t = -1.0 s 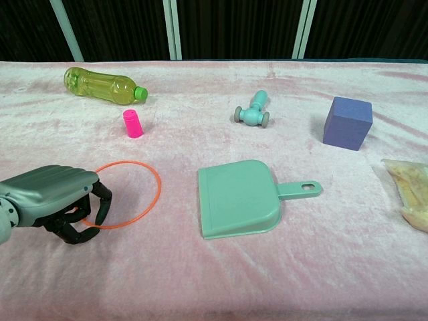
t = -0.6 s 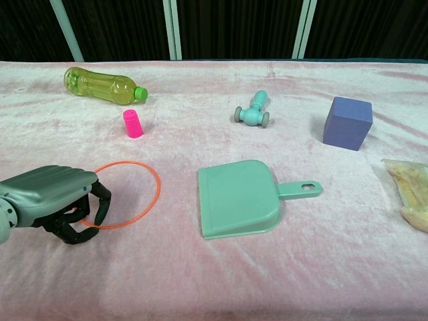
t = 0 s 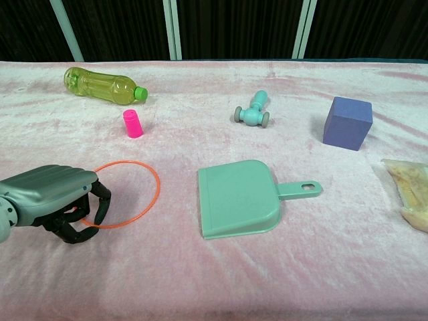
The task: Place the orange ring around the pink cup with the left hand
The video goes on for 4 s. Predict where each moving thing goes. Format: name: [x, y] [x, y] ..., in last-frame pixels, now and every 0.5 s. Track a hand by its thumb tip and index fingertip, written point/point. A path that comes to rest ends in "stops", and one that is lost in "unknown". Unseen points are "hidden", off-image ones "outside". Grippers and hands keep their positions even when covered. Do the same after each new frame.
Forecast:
orange ring: [116, 194] [117, 187] [115, 147] [121, 103] [129, 106] [131, 130] [131, 136] stops
left robot hand: [97, 229]/[97, 223] [97, 219]/[97, 213] [96, 181]/[96, 174] [106, 133]/[106, 127] [118, 131]/[117, 126] [126, 165]/[136, 142] [120, 154]/[132, 122] [80, 108]/[83, 73] outside

